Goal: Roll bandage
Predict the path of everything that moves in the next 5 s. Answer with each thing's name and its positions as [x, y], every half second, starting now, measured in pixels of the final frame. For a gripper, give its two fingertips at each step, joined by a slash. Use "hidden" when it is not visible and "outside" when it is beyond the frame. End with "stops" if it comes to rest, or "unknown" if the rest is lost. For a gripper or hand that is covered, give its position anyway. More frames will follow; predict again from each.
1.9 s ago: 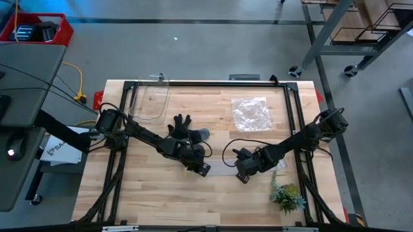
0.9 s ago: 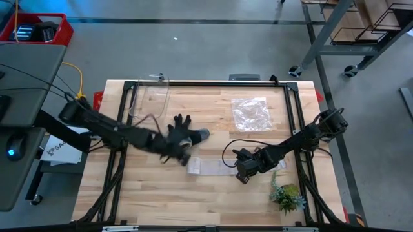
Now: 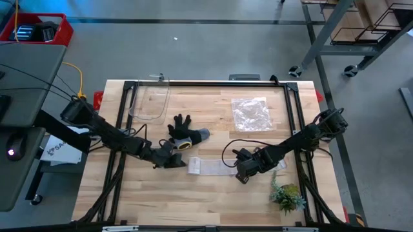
robot's left gripper: [182, 166]/[186, 165] [189, 168]/[194, 166] [194, 168]/[199, 166] [197, 166]/[202, 165] [203, 164]/[208, 163] [182, 157]/[188, 157] [187, 165]/[193, 163] [188, 166]/[195, 164] [189, 164]/[195, 163] [195, 166]/[201, 165] [203, 161]/[209, 160]

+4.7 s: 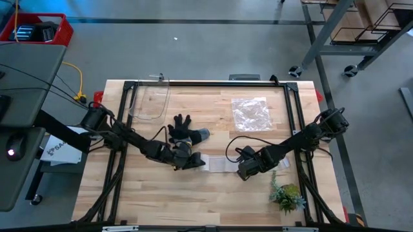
white bandage: [241, 164] [242, 164] [243, 164] [243, 164] [244, 164] [244, 164] [244, 164] [244, 164] [237, 165] [227, 168] [222, 169]
robot's left gripper: [199, 165]/[205, 164] [205, 163]/[212, 162] [214, 162]/[220, 161] [206, 153]/[212, 155] [205, 165]/[212, 167] [205, 163]/[213, 164] [204, 167]/[213, 167] [201, 164]/[209, 164] [185, 164]/[187, 165] [174, 160]/[176, 161] [173, 160]/[175, 161]
robot's right gripper: [248, 166]/[248, 166] [248, 166]/[248, 166] [247, 166]/[247, 166] [247, 166]/[247, 166] [248, 166]/[248, 166] [248, 165]/[248, 165] [247, 165]/[247, 165] [247, 165]/[247, 165] [241, 168]/[241, 168] [237, 170]/[237, 170] [230, 171]/[230, 171]

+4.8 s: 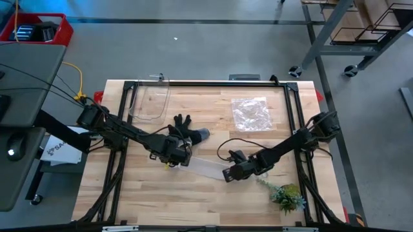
white bandage: [221, 169] [222, 168] [222, 167] [223, 166] [226, 166] [228, 166] stops
robot's left gripper: [173, 160]/[175, 161] [173, 159]/[176, 160] [174, 159]/[176, 160] [176, 163]/[178, 163] [185, 165]/[187, 165] [193, 166]/[196, 166] [199, 168]/[203, 168] [200, 165]/[207, 166] [186, 151]/[194, 152] [187, 165]/[194, 165] [188, 166]/[194, 166]
robot's right gripper: [229, 174]/[229, 174] [231, 169]/[231, 169] [240, 170]/[240, 170] [248, 168]/[248, 168] stops

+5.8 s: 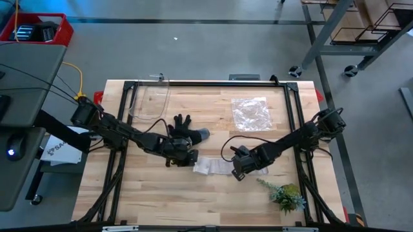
robot's left gripper: [194, 165]/[194, 165] [203, 165]/[203, 165] [212, 164]/[212, 164] [215, 168]/[216, 168] [222, 169]/[222, 169] [219, 166]/[222, 167] [211, 141]/[212, 146] [211, 146]/[211, 146] [219, 149]/[219, 149] [217, 152]/[217, 152] [214, 158]/[214, 158]
robot's right gripper: [242, 167]/[242, 167] [240, 165]/[240, 165] [240, 165]/[240, 165] [241, 165]/[241, 165] [242, 164]/[242, 164] [243, 163]/[243, 163] [227, 171]/[227, 171] [210, 188]/[210, 188] [216, 185]/[216, 185] [214, 179]/[214, 179] [215, 174]/[215, 174]

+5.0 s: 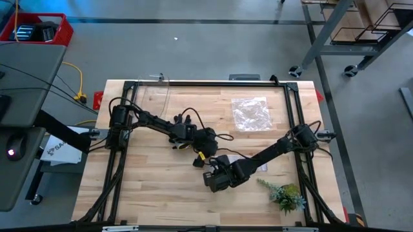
robot's left gripper: [214, 158]/[214, 158] [213, 157]/[213, 157] [216, 154]/[216, 154] [218, 154]/[218, 154] [218, 157]/[218, 157] [217, 161]/[217, 161] [216, 151]/[216, 151] [211, 144]/[211, 144] [217, 160]/[217, 160] [224, 156]/[224, 156] [212, 146]/[212, 146]
robot's right gripper: [215, 174]/[215, 174] [214, 177]/[214, 177] [225, 182]/[225, 182] [226, 180]/[226, 180] [223, 178]/[223, 178] [221, 172]/[221, 172] [226, 179]/[226, 179] [239, 163]/[239, 163] [258, 158]/[258, 158] [257, 153]/[257, 153] [256, 153]/[256, 153]

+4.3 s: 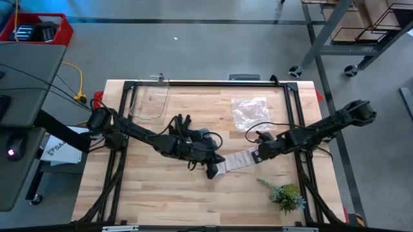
white bandage: [236, 161] [235, 163] [233, 166] [234, 168] stops
robot's left gripper: [225, 160]/[225, 160] [218, 147]/[218, 147] [205, 153]/[205, 153] [194, 161]/[194, 161] [195, 158]/[195, 158] [199, 164]/[202, 168] [201, 166]/[207, 169] [203, 164]/[210, 166] [203, 166]/[210, 168] [207, 169]/[213, 170] [207, 169]/[214, 169]
robot's right gripper: [258, 156]/[258, 156] [256, 151]/[256, 151] [256, 162]/[256, 162] [261, 167]/[261, 167] [263, 167]/[263, 167] [269, 159]/[271, 158] [267, 168]/[274, 165] [244, 170]/[244, 170] [248, 172]/[248, 172] stops

